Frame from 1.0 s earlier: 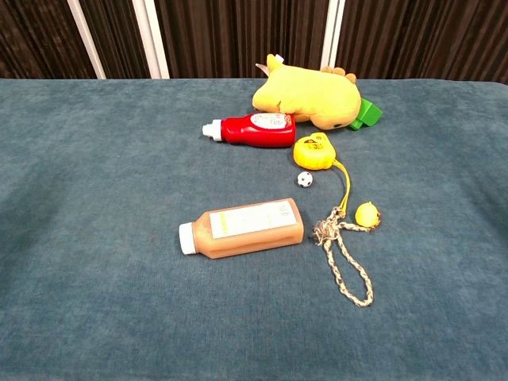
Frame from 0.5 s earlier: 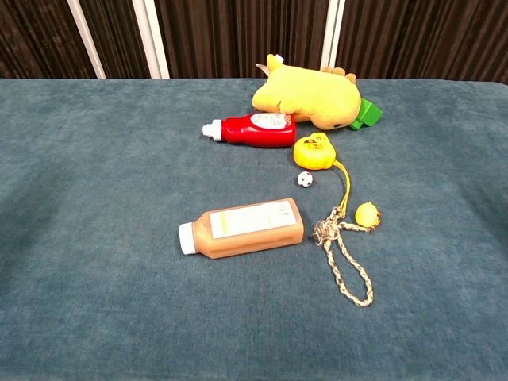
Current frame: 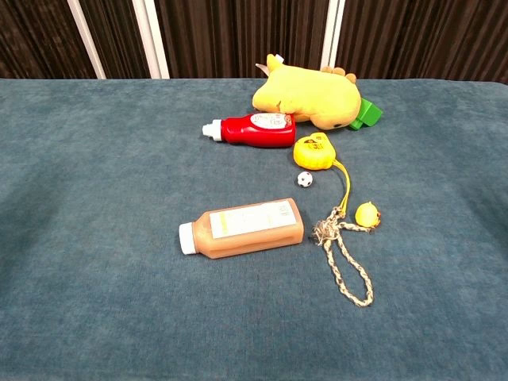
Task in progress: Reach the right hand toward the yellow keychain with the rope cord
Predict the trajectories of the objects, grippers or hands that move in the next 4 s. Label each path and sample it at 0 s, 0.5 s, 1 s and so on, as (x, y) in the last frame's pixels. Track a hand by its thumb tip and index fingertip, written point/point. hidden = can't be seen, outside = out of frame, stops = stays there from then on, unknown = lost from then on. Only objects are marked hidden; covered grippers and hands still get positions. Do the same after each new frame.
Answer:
small yellow chick toy: (367, 215) (367, 215) (367, 215) (367, 215) (368, 215) (369, 216) (369, 204) (377, 147) (382, 90)
right robot hand: outside outside (451, 226)/(402, 176) (398, 223)/(367, 190) (378, 225)/(359, 200) (377, 225)/(364, 205) (377, 212)/(366, 194) (385, 156)/(375, 137) (391, 101)/(383, 79)

